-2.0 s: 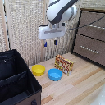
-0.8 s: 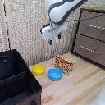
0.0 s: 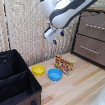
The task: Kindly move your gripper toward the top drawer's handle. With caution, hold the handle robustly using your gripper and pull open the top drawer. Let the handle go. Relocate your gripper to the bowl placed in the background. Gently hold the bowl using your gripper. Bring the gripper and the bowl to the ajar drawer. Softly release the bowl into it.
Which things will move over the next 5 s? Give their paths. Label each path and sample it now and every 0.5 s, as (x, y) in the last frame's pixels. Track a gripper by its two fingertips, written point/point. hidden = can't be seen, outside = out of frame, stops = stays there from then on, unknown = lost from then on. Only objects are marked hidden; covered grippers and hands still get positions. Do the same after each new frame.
brown fabric drawer with metal handle: (94, 26) (94, 26) (94, 26) (94, 26) (94, 26) (94, 26) (94, 26) (94, 26) (94, 26) (93, 27) (92, 28)
gripper: (62, 36)/(56, 43) (64, 33)/(59, 41) (66, 31)/(62, 40) (70, 29)/(67, 38) (80, 26)/(77, 35) (91, 21)/(88, 31) (96, 21)/(94, 31) (97, 24)/(96, 33) (97, 25)/(96, 28) (95, 26)/(94, 28) (91, 28)/(91, 30)

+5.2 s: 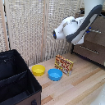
brown fabric drawer with metal handle: (92, 28) (90, 29) (88, 30) (87, 30) stops
gripper: (90, 29)/(89, 30) (85, 30)/(85, 32) (82, 32)/(82, 34) (79, 31)/(79, 36) (75, 30)/(75, 39) (69, 31)/(67, 40) (63, 34)/(59, 43) (56, 37)/(51, 45) (51, 43)/(47, 50) (50, 48)/(45, 55) (49, 50)/(42, 56)

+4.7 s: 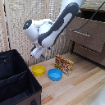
yellow bowl: (38, 70) (38, 70) (38, 70) (38, 70) (38, 70) (38, 70) (38, 70) (39, 70) (38, 68) (36, 62) (33, 57)
gripper: (49, 49)/(44, 56) (48, 52)/(41, 58) (47, 58)/(38, 62) (45, 65)/(35, 67) (43, 65)/(34, 66) (45, 65)/(36, 67) (50, 67)/(41, 69) (51, 68)/(43, 70) (49, 69)/(45, 70) (46, 69)/(45, 69) (41, 62)/(41, 62)

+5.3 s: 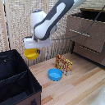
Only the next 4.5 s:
yellow bowl: (31, 54) (32, 40) (36, 28) (40, 15) (46, 4) hidden hidden hidden (93, 3) (92, 10)
gripper: (39, 54)/(39, 54) (39, 41)/(39, 41) (44, 29)/(43, 29) (47, 16)/(47, 16) (53, 1)/(53, 0) outside outside outside outside (101, 8)/(101, 8)

